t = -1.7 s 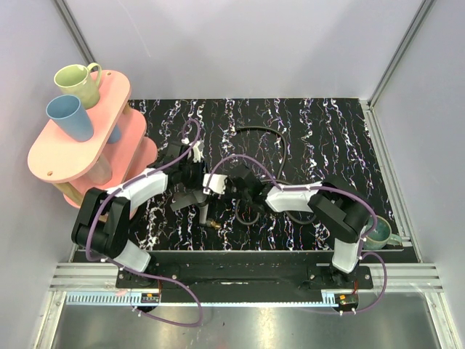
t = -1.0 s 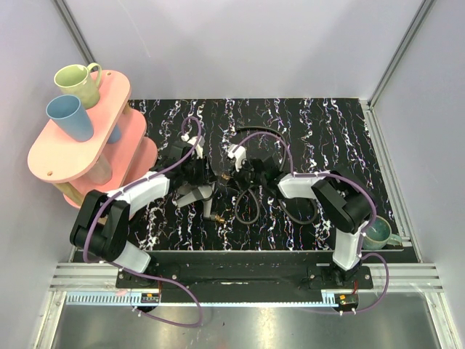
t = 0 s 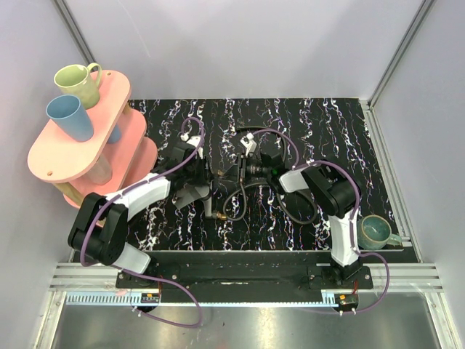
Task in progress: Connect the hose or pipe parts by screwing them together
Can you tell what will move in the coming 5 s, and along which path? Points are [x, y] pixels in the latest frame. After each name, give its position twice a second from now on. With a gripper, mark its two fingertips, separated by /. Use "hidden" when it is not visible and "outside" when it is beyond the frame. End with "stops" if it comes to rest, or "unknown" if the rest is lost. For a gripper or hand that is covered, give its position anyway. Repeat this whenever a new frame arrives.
grey faucet with brass fittings: [202, 193] [202, 198] [202, 197] [196, 181] [193, 171] [198, 172] [198, 172] [198, 172] [198, 168] [197, 165] [197, 161]
dark flexible hose: [270, 182] [270, 184] [270, 184] [269, 179] [268, 175] stops
left gripper: [201, 181]/[212, 180] [203, 185]/[213, 183] [202, 183]/[213, 182] [196, 165]/[206, 165] [193, 153]/[204, 154] [186, 161]/[198, 161] [187, 164]/[198, 163] [193, 176]/[202, 169] [193, 174]/[203, 166] [193, 171]/[203, 164] [191, 165]/[203, 159]
right gripper: [222, 180]/[223, 173] [236, 181]/[230, 173] [245, 182]/[234, 174] [249, 179]/[240, 167] [253, 173]/[247, 162] [251, 184]/[241, 171] [238, 187]/[229, 175] [234, 180]/[228, 171] [238, 173]/[231, 164] [240, 174]/[232, 165] [241, 176]/[232, 166]

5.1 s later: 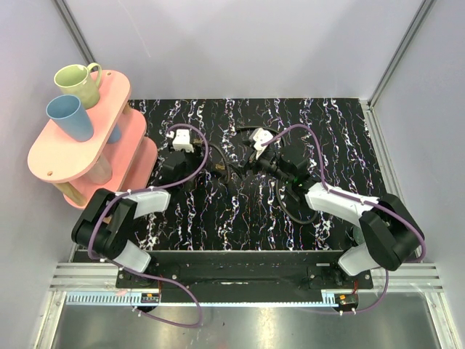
grey faucet with brass fittings: [197, 161] [199, 159] [201, 163] [198, 177] [194, 190] stops
left gripper: [191, 164]/[203, 159] [192, 158]/[204, 154] [195, 158]/[207, 154] [194, 170]/[205, 167] [193, 181]/[203, 180] stops
right gripper: [241, 176]/[232, 167] [241, 177]/[232, 168] [240, 180]/[230, 169] [237, 180]/[231, 170] [229, 177]/[227, 169] [225, 176]/[224, 168] [221, 176]/[220, 168] stops

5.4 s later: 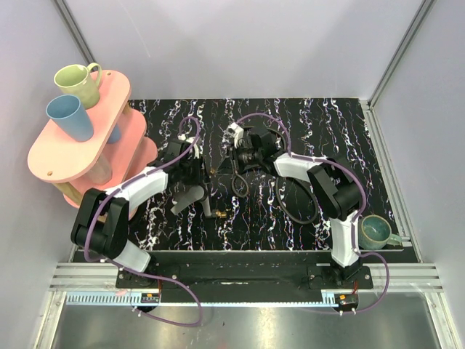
grey faucet with brass fittings: [199, 194] [197, 194] [193, 194] [192, 196] [191, 198] [192, 199] [192, 196] [190, 192] [197, 186] [196, 175] [196, 175]
left gripper: [197, 183]/[208, 182] [195, 183]/[206, 182] [194, 183]/[205, 182] [193, 184]/[204, 183] [193, 186]/[204, 186] [192, 187]/[203, 186] [192, 184]/[203, 183] [191, 181]/[202, 180] [197, 173]/[209, 172] [195, 156]/[210, 154] [197, 156]/[215, 146]
right gripper: [218, 174]/[218, 168] [226, 172]/[218, 167] [229, 199]/[227, 188] [223, 198]/[223, 188] [218, 192]/[219, 184] [215, 185]/[217, 177] [215, 181]/[217, 174] [216, 175]/[216, 169] [237, 169]/[230, 161] [253, 167]/[246, 157] [269, 168]/[262, 156]

